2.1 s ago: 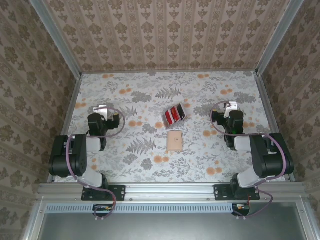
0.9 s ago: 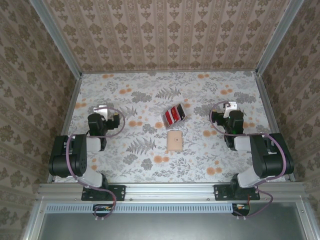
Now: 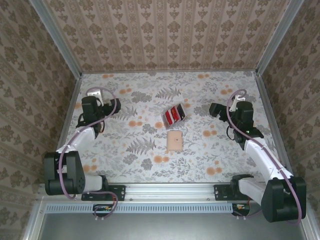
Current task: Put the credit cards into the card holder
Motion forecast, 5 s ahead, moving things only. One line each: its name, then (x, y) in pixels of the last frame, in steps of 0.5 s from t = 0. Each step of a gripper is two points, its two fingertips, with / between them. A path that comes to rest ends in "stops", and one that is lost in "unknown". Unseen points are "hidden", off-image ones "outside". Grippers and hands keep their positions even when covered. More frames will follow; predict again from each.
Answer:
beige card holder: (174, 141) (174, 141) (174, 141) (174, 141) (174, 141) (174, 141) (181, 141) (183, 140) (179, 140) stops
robot's left gripper: (100, 105)/(116, 101) (114, 109)/(127, 104) (136, 114)/(149, 113) (132, 113)/(146, 113) (132, 113)/(146, 113) (133, 113)/(147, 113) (138, 115)/(152, 115) (152, 118)/(164, 121) (161, 129)/(173, 132) (162, 134)/(174, 135) (166, 131)/(177, 133)
robot's right gripper: (213, 105)/(229, 109) (192, 123)/(208, 125) (179, 136)/(191, 134) (172, 137)/(179, 135) (175, 140)/(179, 138) (179, 138)/(180, 138) (191, 136)/(191, 136) (188, 133)/(189, 133) (186, 132)/(187, 132) (185, 134)/(185, 134) (184, 134)/(184, 134)

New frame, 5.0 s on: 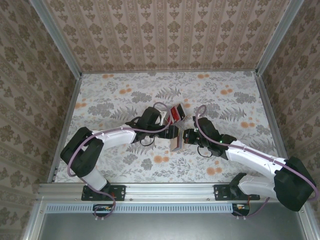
beige card holder: (177, 140) (177, 140) (176, 143) (172, 147) (170, 146) (170, 145) (170, 145) (170, 144) stops
robot's left gripper: (166, 131)/(177, 132) (167, 133)/(176, 134) (165, 137)/(166, 137) (160, 141)/(161, 141) stops
robot's right gripper: (184, 134)/(184, 134) (184, 132)/(184, 132) (193, 137)/(196, 138) (192, 138)/(196, 139) (179, 148)/(184, 148) (177, 144)/(183, 145) (177, 145)/(183, 145) (174, 144)/(180, 144) (165, 139)/(171, 140) (172, 138)/(178, 139) (176, 142)/(183, 142)

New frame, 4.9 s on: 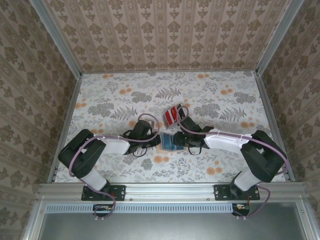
robot's right gripper: (176, 140)/(182, 141) (177, 141)/(184, 142) (173, 141)/(183, 142) (168, 141)/(178, 142) (168, 135)/(180, 136) (174, 142)/(186, 143) (174, 142)/(186, 143) (173, 140)/(185, 141) (172, 142)/(184, 142) (168, 139)/(180, 139) (163, 138)/(175, 138)

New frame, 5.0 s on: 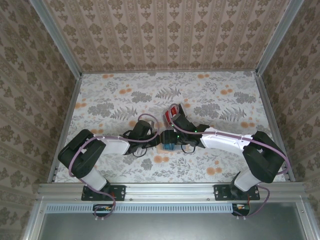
robot's left gripper: (159, 140)/(159, 140) (150, 140)/(155, 139) (146, 142)/(151, 141) (151, 141)/(155, 140) (152, 141)/(156, 140) (151, 140)/(155, 140) (153, 134)/(157, 133) (164, 136)/(165, 136) (166, 140)/(166, 140) (166, 139)/(166, 139) (164, 129)/(167, 129)
robot's right gripper: (163, 138)/(175, 139) (163, 139)/(175, 139) (177, 139)/(189, 139) (169, 140)/(181, 138) (163, 144)/(175, 141) (167, 143)/(173, 142) (171, 142)/(176, 142) (171, 142)/(176, 142) (175, 139)/(181, 140) (188, 136)/(195, 137) (187, 122)/(196, 123)

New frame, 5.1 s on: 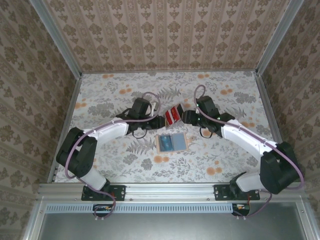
blue credit card: (181, 112) (181, 112) hidden hidden hidden hidden hidden hidden (181, 109) (180, 113) (178, 127)
robot's left gripper: (162, 124)/(165, 124) (161, 117)/(164, 116) (162, 120)/(165, 119) (162, 121)/(166, 120) (163, 121)/(166, 120) (163, 122)/(167, 121) (163, 122)/(167, 121) (163, 122)/(167, 121) (163, 122)/(167, 121) (162, 120)/(165, 119) (155, 129)/(159, 128)
robot's right gripper: (185, 117)/(194, 118) (178, 109)/(187, 111) (172, 110)/(181, 110) (172, 112)/(181, 112) (171, 112)/(180, 112) (171, 110)/(179, 110) (174, 111)/(179, 110) (177, 110)/(178, 110) (180, 107)/(181, 107) (184, 107)/(185, 107) (181, 128)/(181, 128)

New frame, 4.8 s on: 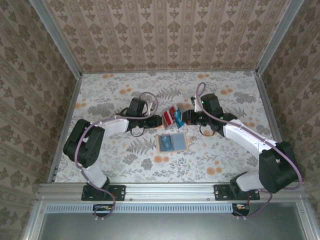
blue credit card: (178, 118) (178, 140) (174, 143) (176, 142) (174, 143) (174, 142) (172, 142) (170, 143) (167, 143) stops
robot's left gripper: (159, 123)/(162, 122) (155, 135)/(158, 135) (156, 141)/(160, 141) (155, 141)/(159, 141) (155, 142)/(159, 141) (155, 141)/(159, 141) (156, 141)/(159, 141) (156, 141)/(160, 141) (156, 141)/(160, 141) (155, 141)/(159, 141) (158, 127)/(162, 127)
robot's right gripper: (181, 117)/(182, 117) (181, 138)/(181, 138) (178, 141)/(178, 141) (179, 140)/(180, 140) (178, 143)/(178, 143) (178, 141)/(179, 142) (176, 140)/(177, 140) (174, 141)/(175, 141) (170, 143)/(171, 143) (169, 145)/(172, 145) (182, 143)/(185, 143)

